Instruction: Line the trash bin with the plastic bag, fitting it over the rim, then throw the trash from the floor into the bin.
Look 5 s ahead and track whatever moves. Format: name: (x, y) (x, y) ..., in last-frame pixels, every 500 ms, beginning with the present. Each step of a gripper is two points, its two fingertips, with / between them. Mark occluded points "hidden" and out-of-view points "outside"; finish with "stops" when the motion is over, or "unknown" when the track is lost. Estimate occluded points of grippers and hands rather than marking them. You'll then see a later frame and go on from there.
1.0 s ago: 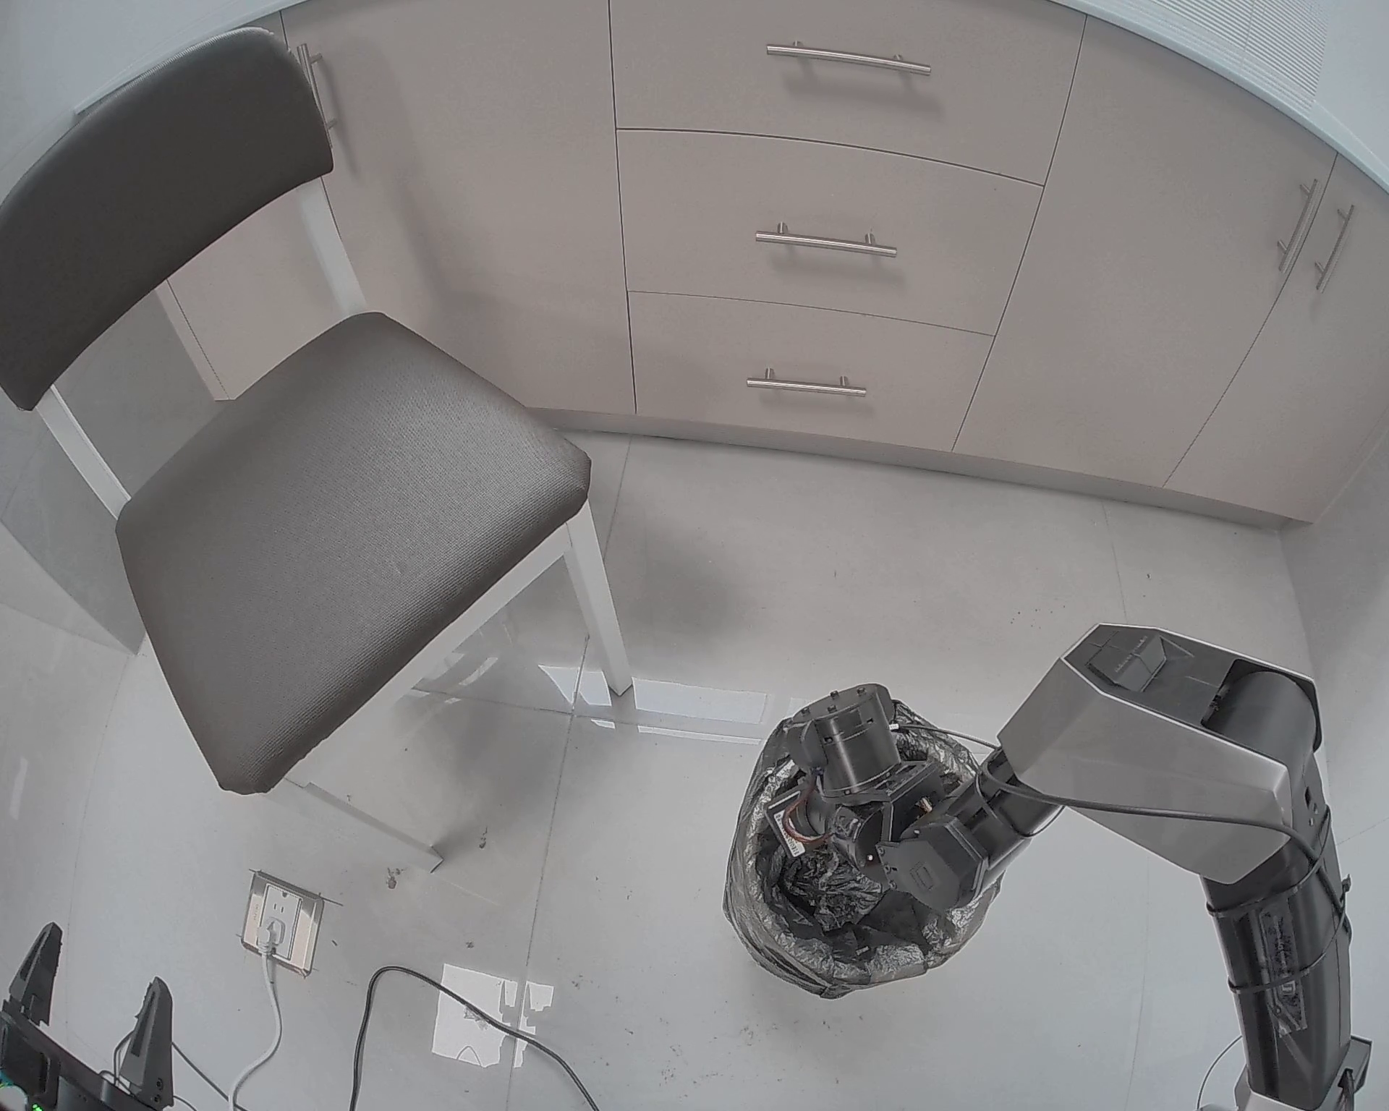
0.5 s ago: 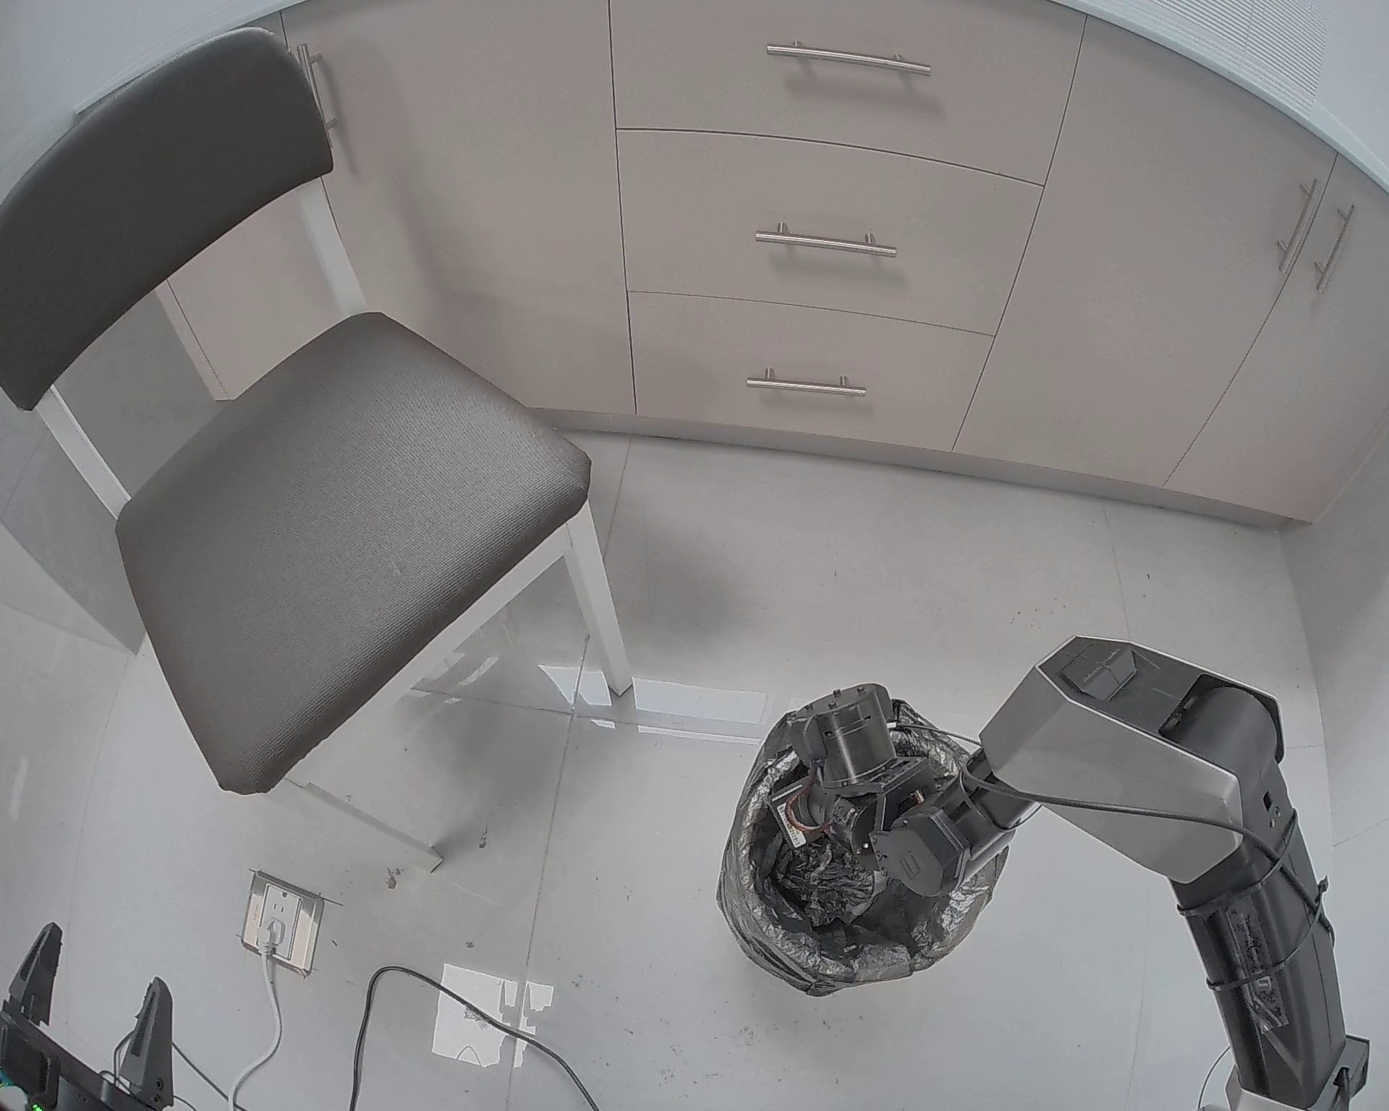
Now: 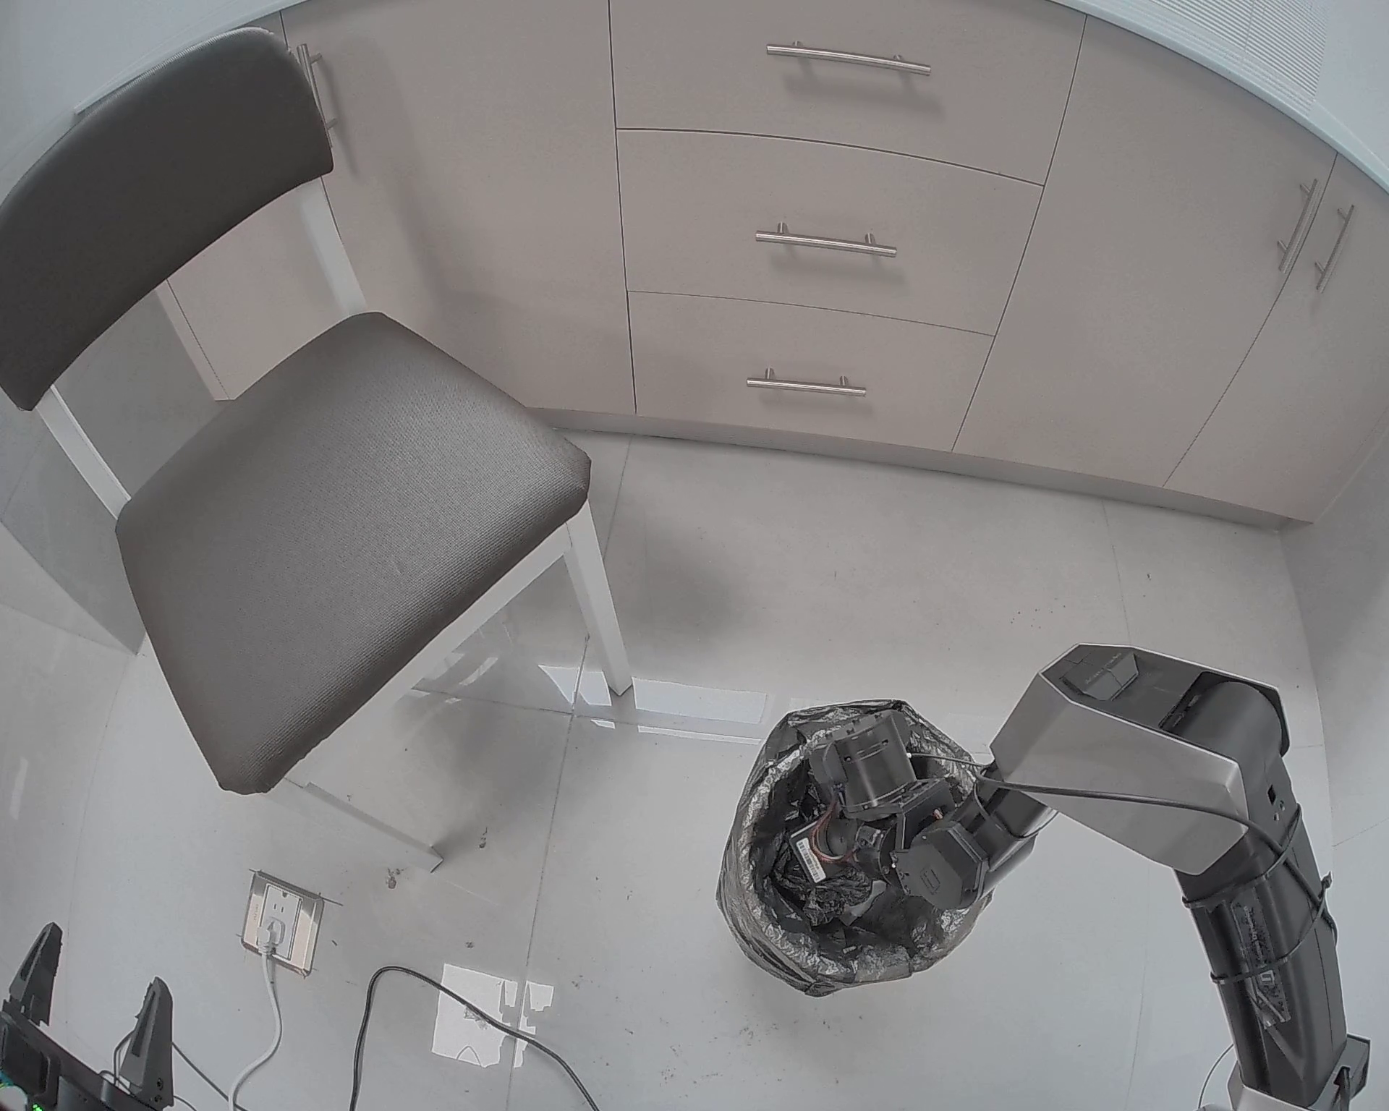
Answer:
robot's right gripper: (820, 815)/(824, 813) (834, 849)/(838, 847) (874, 864)/(878, 862) (923, 871)/(927, 869) (945, 880)/(949, 878) (968, 844)/(972, 843) (1051, 791)/(1055, 790) (1234, 686)/(1238, 686) outside outside outside

